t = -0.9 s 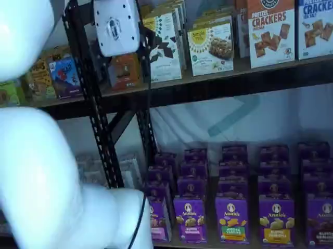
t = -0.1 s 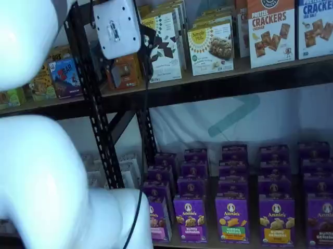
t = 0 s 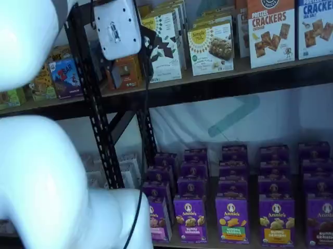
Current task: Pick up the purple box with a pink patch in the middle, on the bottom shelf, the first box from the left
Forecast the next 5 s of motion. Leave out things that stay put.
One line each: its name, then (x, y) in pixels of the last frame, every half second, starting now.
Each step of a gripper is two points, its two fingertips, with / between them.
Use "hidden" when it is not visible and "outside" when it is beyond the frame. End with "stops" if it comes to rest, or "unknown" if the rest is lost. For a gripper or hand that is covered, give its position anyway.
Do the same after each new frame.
gripper: (119, 83)/(148, 77) (120, 91)/(149, 87) (124, 107)/(151, 103) (126, 125)/(152, 122) (128, 142)/(153, 140) (130, 158)/(154, 157) (134, 168)/(156, 167) (138, 177)/(160, 176) (139, 185)/(161, 184) (139, 188)/(160, 188) (139, 190)/(159, 189)

